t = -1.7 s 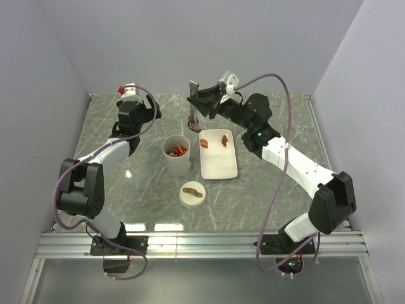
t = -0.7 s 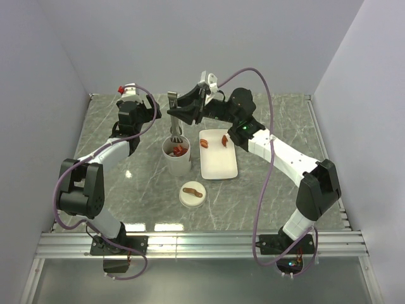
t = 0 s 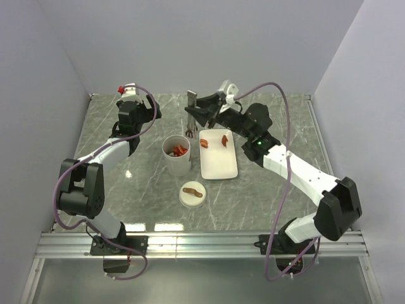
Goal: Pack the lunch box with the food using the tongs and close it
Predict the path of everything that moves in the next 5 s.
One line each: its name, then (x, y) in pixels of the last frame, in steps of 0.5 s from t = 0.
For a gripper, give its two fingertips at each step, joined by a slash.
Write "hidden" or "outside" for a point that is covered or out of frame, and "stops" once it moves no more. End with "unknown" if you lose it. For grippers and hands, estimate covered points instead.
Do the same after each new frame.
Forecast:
metal tongs: (192, 115) (202, 113) (209, 115) (211, 118) (211, 119) (211, 119) (206, 108) (195, 102) (180, 116) (183, 117) (201, 111)
orange food piece: (204, 143) (204, 143) (205, 144) (206, 144) (207, 145) (208, 145) (203, 132) (194, 126) (182, 143) (181, 151) (181, 151)
robot's right gripper: (185, 107)/(189, 100) (202, 96)/(208, 93) (208, 103)/(214, 102) (211, 105)/(218, 104) (211, 106)/(218, 106) (209, 108)/(215, 108) (210, 105)/(215, 104) (191, 86)/(196, 83) (173, 104)/(176, 100) (171, 107)/(176, 101) (196, 96)/(203, 90)

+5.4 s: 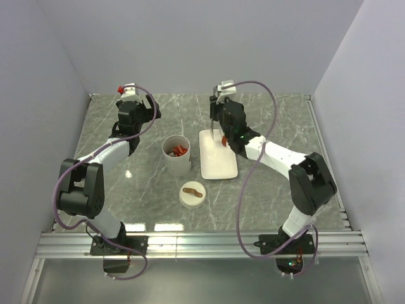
metal tongs: (215, 117) (223, 117) (222, 120) (218, 115) (211, 105) (198, 109) (186, 116) (182, 119) (208, 122) (246, 137) (258, 149)
red-brown curved food piece: (225, 141) (225, 141) (223, 142) (217, 136) (208, 127) (195, 132) (185, 140) (179, 150) stops
robot's right gripper: (212, 101)/(219, 100) (223, 103)/(230, 102) (219, 107)/(226, 107) (221, 108)/(226, 108) (209, 93)/(214, 91) (183, 103)/(187, 99) (175, 110)/(177, 105) (174, 111)/(177, 105) (202, 113)/(206, 109) (251, 125)/(257, 124) (254, 140)/(260, 139)

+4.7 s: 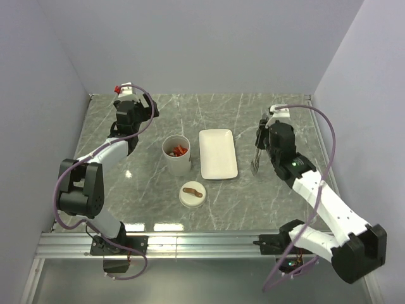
metal tongs: (259, 148) (256, 150) (254, 153) stops
round white lid with brown strap: (192, 194) (192, 194) (192, 194) (192, 194) (192, 194) (192, 194) (192, 194) (192, 194) (194, 192) (193, 173) (185, 135)
robot's right gripper: (258, 132)/(264, 132) (249, 137)/(254, 136) (246, 140)/(252, 140) (245, 141)/(254, 141) (246, 140)/(257, 140) (232, 124)/(244, 121) (201, 164)/(206, 157) (192, 187)/(195, 178) (191, 191)/(192, 188) (193, 172)/(194, 171) (187, 133)/(187, 132)

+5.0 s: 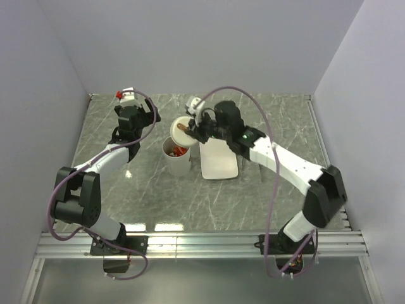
round white lid with brown strap: (184, 132) (182, 137) (179, 141) (177, 146) (174, 144) (171, 141) (170, 140) (171, 143) stops
robot's right gripper: (185, 131)/(185, 131) (177, 135)/(177, 134) (176, 141)/(176, 140) (175, 144)/(175, 143) (170, 142)/(171, 141) (169, 139)/(170, 138) (167, 138)/(167, 138) (166, 142)/(167, 141) (168, 142)/(169, 141) (170, 140)/(170, 140) (168, 143)/(172, 137)

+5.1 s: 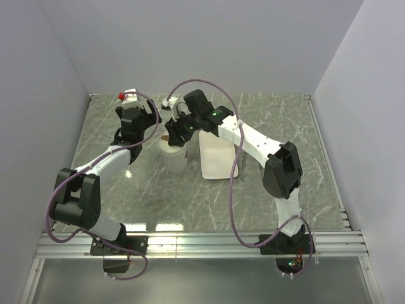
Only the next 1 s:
robot's left gripper: (136, 114)/(156, 109) (135, 115)/(155, 110) (126, 115)/(147, 108)
robot's right gripper: (169, 145)/(174, 137) (186, 134)/(194, 124) (250, 127)/(263, 124)

